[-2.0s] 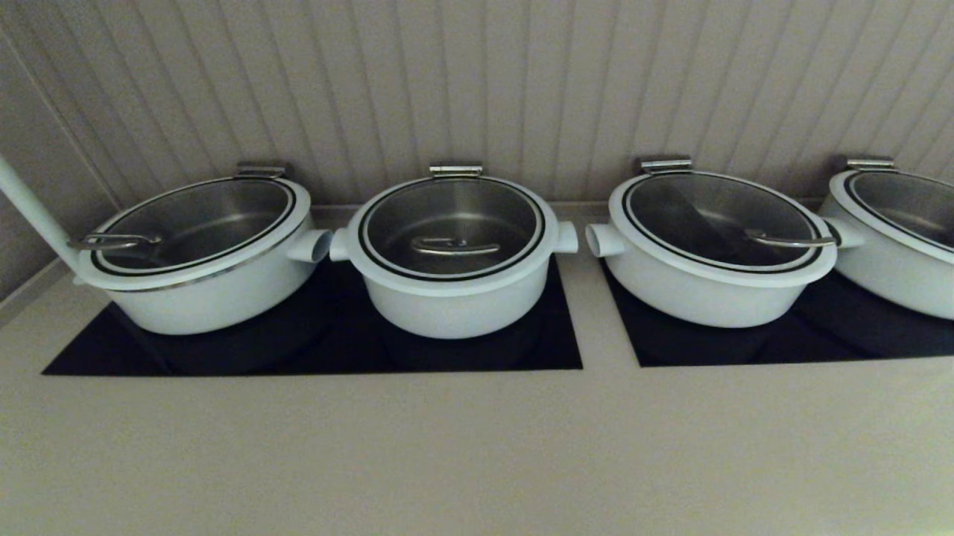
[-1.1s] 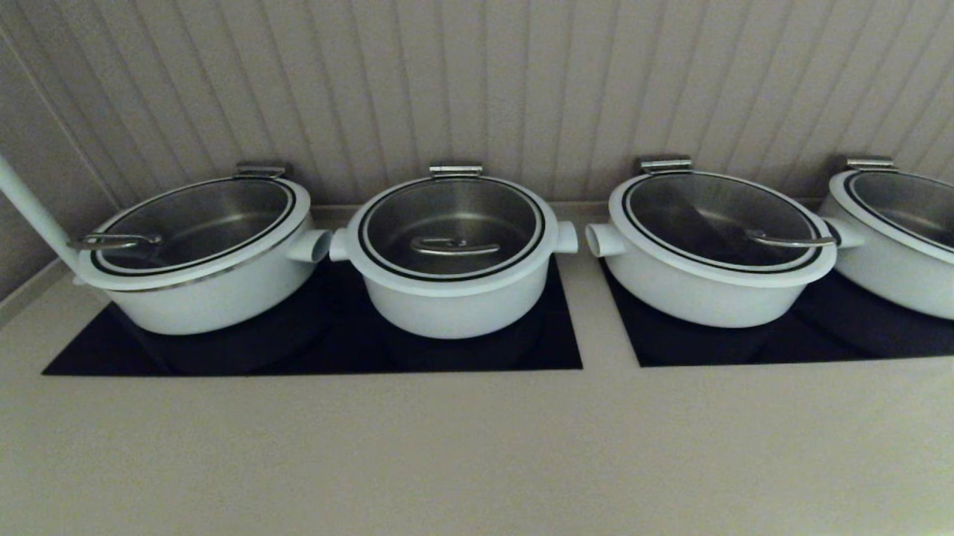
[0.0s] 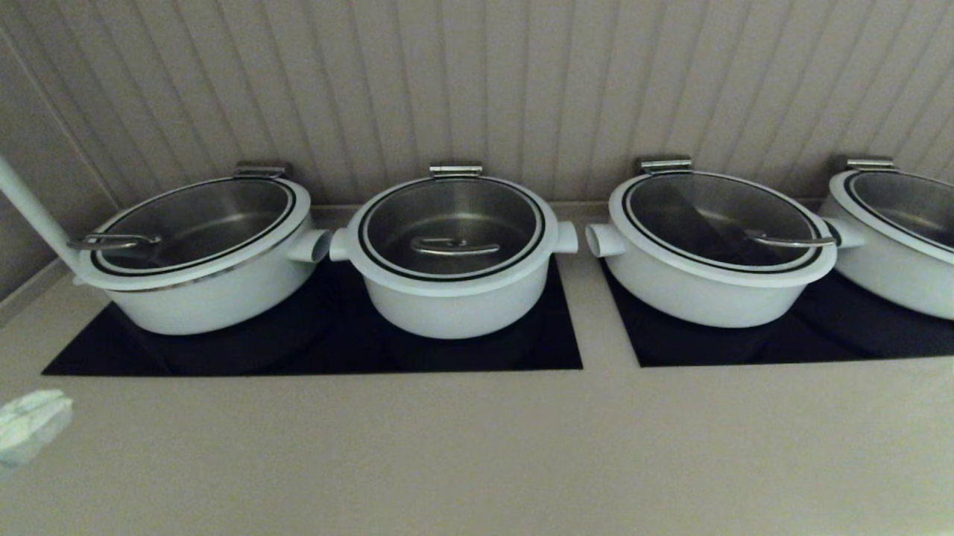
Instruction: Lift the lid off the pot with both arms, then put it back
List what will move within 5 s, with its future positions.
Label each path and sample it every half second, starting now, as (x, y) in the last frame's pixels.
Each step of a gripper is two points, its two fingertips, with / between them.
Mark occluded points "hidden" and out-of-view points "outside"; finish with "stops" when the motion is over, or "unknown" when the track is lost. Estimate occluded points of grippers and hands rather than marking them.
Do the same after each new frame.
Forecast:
glass lid with white rim and metal handle: (452, 231) (452, 231) (452, 231) (452, 231) (452, 231) (452, 231) (453, 220) (453, 211) (453, 205) stops
robot's left gripper: (60, 388)/(63, 392) (236, 351)/(238, 354) (342, 317)/(344, 319) (399, 284)/(400, 286) (434, 256)/(435, 258) (443, 252)/(445, 253) (450, 220)/(452, 221) (451, 195)/(453, 196) (445, 175)/(447, 176) stops

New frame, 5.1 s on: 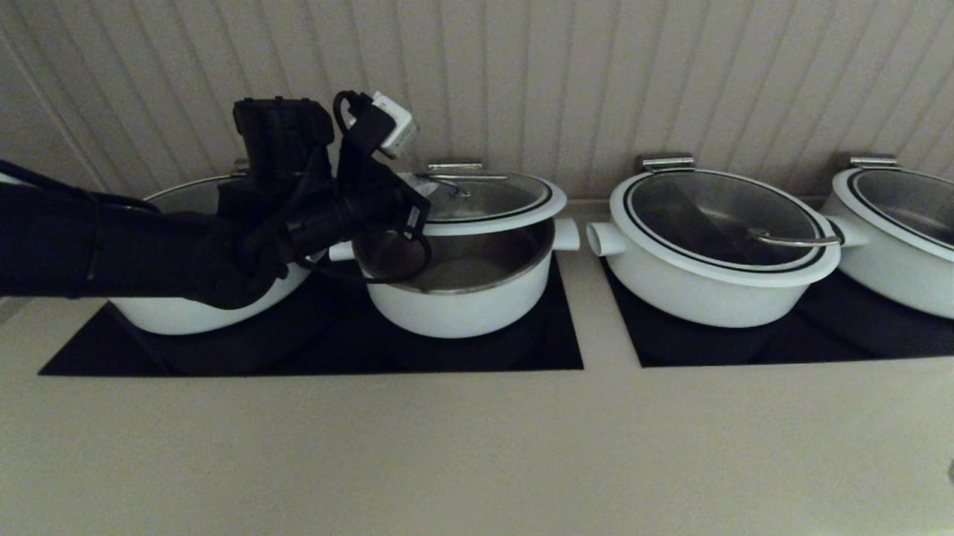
robot's left gripper: (440, 171)/(442, 173) (439, 171)/(441, 172) (439, 170)/(441, 172) (439, 170)/(441, 172) (438, 173)/(440, 174) (439, 174)/(441, 175) (439, 175)/(441, 176) (436, 183)/(438, 184) (418, 178)/(420, 179) (397, 171)/(399, 172) (377, 168)/(379, 170)
robot's right gripper: (948, 458)/(951, 457) (754, 380)/(756, 377) (637, 313)/(638, 311) (590, 287)/(591, 285) (572, 256)/(574, 254) (561, 238)/(563, 237) (553, 224)/(555, 223) (548, 215)/(550, 213) (547, 218)/(549, 217) (546, 219)/(547, 218) (546, 211)/(548, 210)

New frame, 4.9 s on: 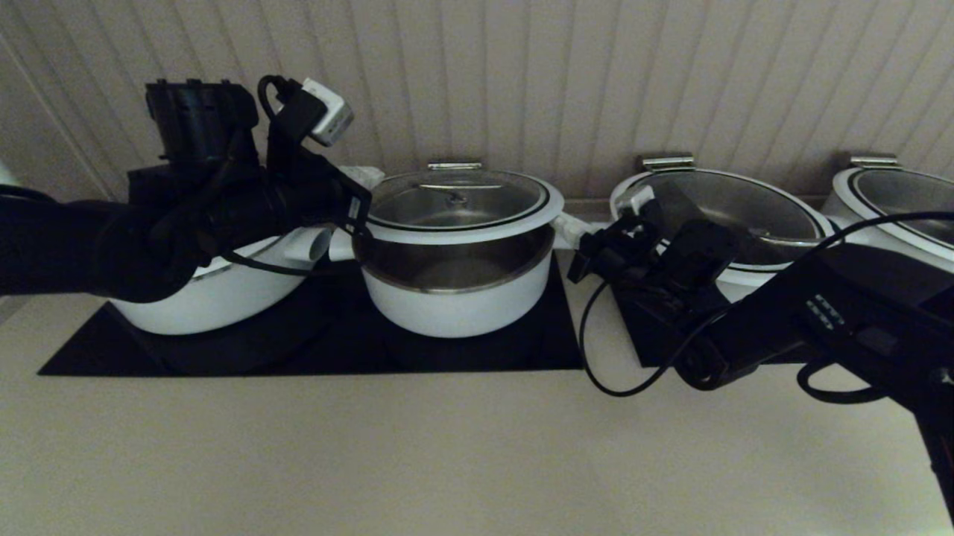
glass lid with white rim and metal handle: (450, 204) (450, 204) (452, 203) (452, 203) (452, 204) (453, 198) (455, 189) stops
robot's left gripper: (379, 169)/(382, 170) (356, 177)/(358, 178) (341, 237)/(343, 238) (352, 245)/(354, 246) (375, 247)/(377, 248) (385, 221)/(387, 222) (394, 203)/(396, 204) stops
robot's right gripper: (546, 211)/(548, 210) (547, 210)/(549, 209) (551, 203)/(553, 202) (552, 204)/(553, 203) (551, 204)/(553, 203) (551, 204)/(553, 203) (553, 205)/(554, 204) (577, 222)/(578, 221) (625, 242)/(626, 241) (636, 245)/(638, 244) (677, 298)/(679, 297)

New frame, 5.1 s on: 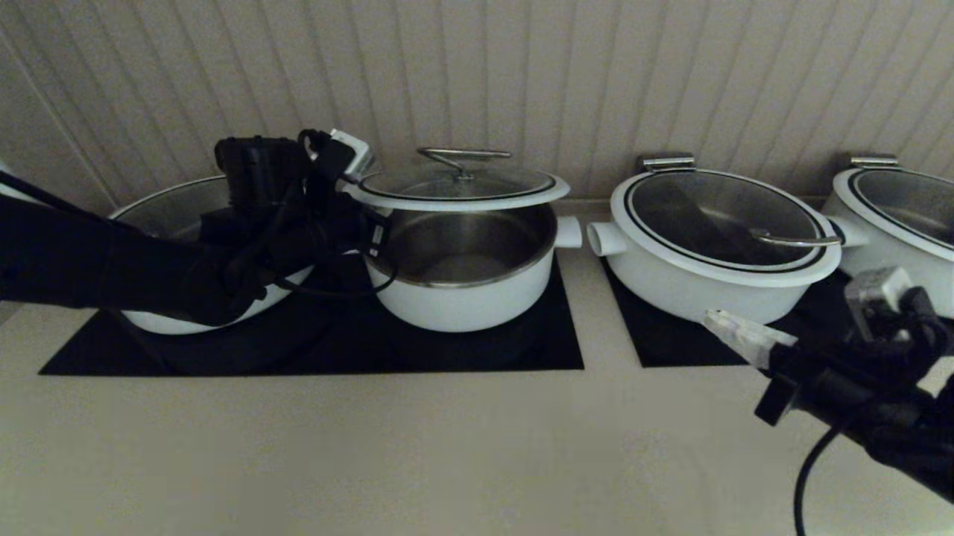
glass lid with white rim and metal handle: (456, 185) (456, 182) (456, 182) (456, 182) (456, 180) (455, 178) (455, 175) (455, 167) (455, 158) (453, 151) (453, 136)
robot's left gripper: (394, 199)/(395, 200) (393, 195)/(395, 196) (394, 195)/(396, 196) (394, 195)/(396, 196) (393, 194)/(395, 195) (393, 194)/(395, 195) (392, 185)/(394, 186) (387, 172)/(389, 173) (376, 157)/(379, 158) (371, 148)/(373, 149) (365, 118)/(368, 119)
robot's right gripper: (702, 310)/(704, 309) (807, 353)/(810, 352) (839, 424)/(842, 423) outside outside outside outside outside stops

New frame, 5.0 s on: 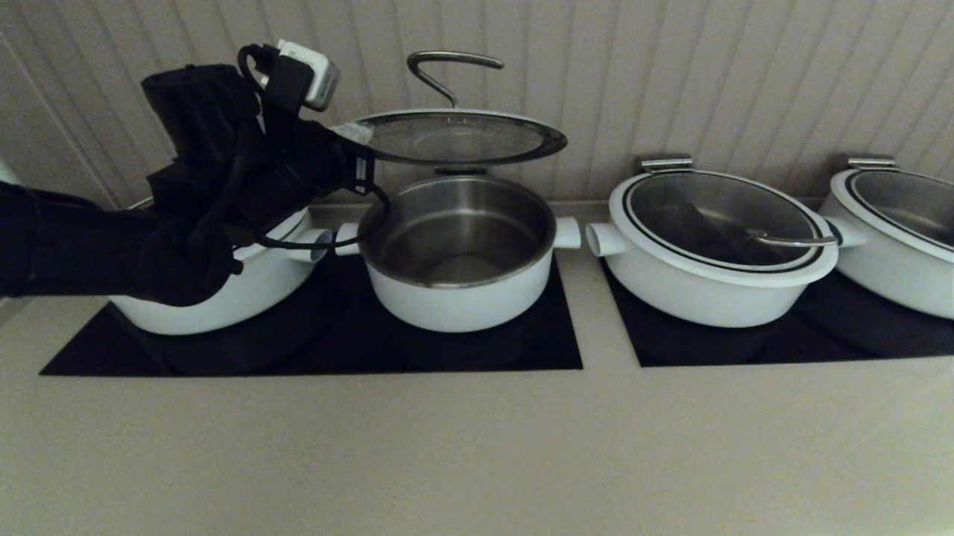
glass lid with white rim and metal handle: (453, 136) (454, 119) (456, 111) (457, 106) stops
robot's left gripper: (365, 118)/(368, 119) (366, 90)/(368, 91) (379, 89)/(381, 90) (386, 68)/(388, 69) (393, 71)/(396, 72) (392, 70)/(394, 70) (387, 85)/(390, 86) (382, 123)/(384, 124) (348, 74)/(351, 75) (343, 0)/(346, 2) (370, 34)/(372, 35)

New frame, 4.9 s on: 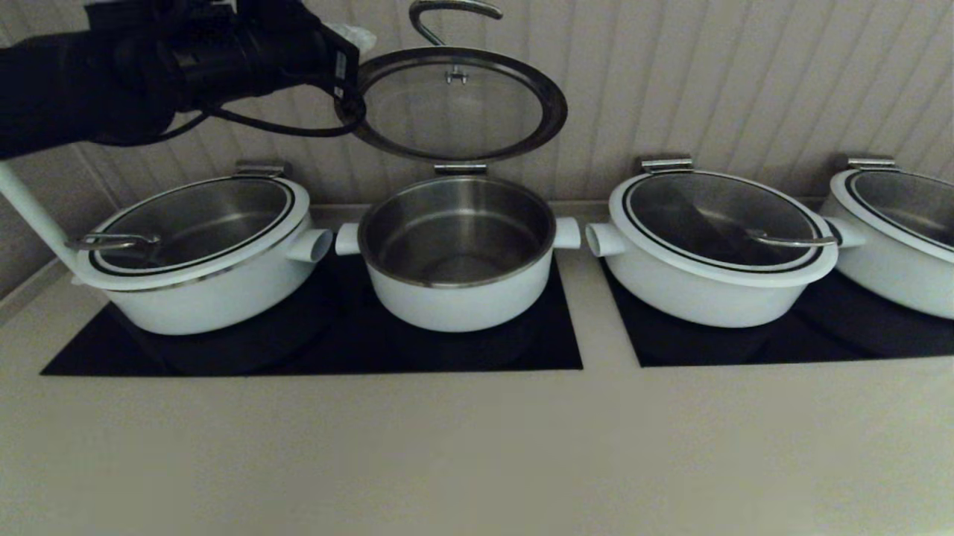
glass lid with white rim and metal handle: (452, 104) (452, 106) (452, 107) (452, 106) (454, 112) (456, 117) (455, 161) (453, 204) (454, 210) stops
robot's left gripper: (369, 28)/(371, 29) (373, 43)/(375, 45) (374, 46)/(376, 47) (372, 37)/(374, 39) (377, 51)/(380, 53) (390, 69)/(393, 70) (393, 91)/(395, 93) (394, 114)/(396, 115) (396, 139)/(398, 140) (400, 174)/(402, 176) (404, 202)/(405, 203)

